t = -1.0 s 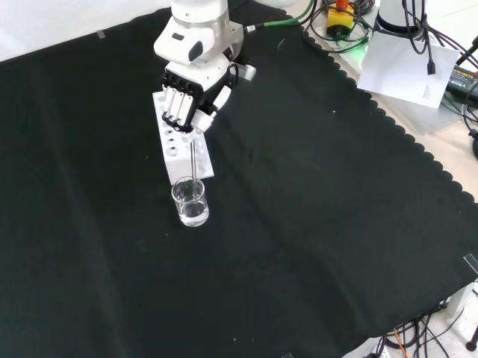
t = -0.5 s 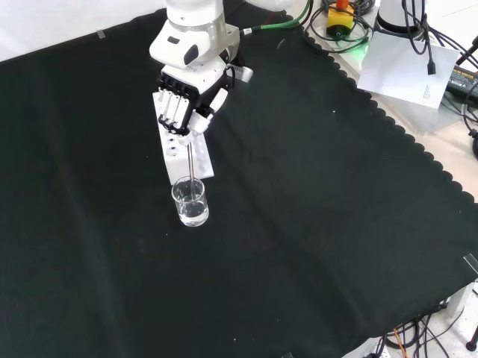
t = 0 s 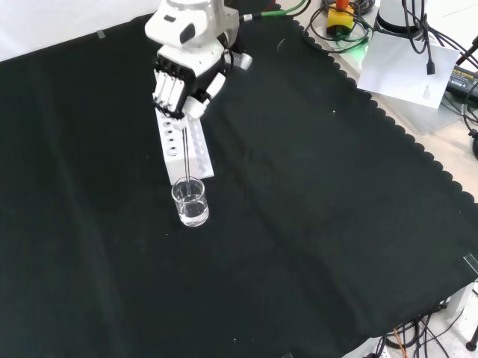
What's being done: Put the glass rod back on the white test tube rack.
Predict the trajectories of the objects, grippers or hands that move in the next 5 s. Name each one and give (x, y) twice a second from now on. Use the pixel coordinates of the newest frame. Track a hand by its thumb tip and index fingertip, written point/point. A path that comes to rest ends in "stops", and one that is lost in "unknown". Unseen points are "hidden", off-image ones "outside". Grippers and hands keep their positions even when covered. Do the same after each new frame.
glass rod: (186, 157) (171, 124) (158, 102) (157, 89) (166, 86) (173, 84) (177, 84) (178, 89) (177, 90) (175, 85) (174, 81)
white five-fingered robot hand: (187, 116)/(180, 124) (171, 79)/(163, 87) (158, 57)/(150, 64) (157, 45)/(148, 52) (167, 44)/(159, 51) (176, 43)/(167, 50) (180, 43)/(172, 50) (181, 50)/(172, 57) (181, 51)/(172, 58) (180, 46)/(172, 53) (180, 40)/(173, 48)

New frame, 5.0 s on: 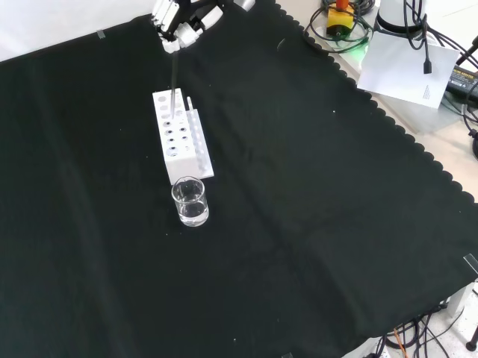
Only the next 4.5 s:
glass rod: (174, 81) (177, 82) (181, 84) (183, 87) (185, 93) (183, 103) (182, 114) (181, 117) stops
white five-fingered robot hand: (180, 40)/(173, 48) (183, 41)/(176, 48) (186, 41)/(179, 49) (188, 43)/(181, 50) (191, 50)/(183, 57) (186, 61)/(178, 68) (183, 74)/(176, 80) (181, 80)/(172, 86) (178, 84)/(167, 89) (176, 87)/(164, 92)

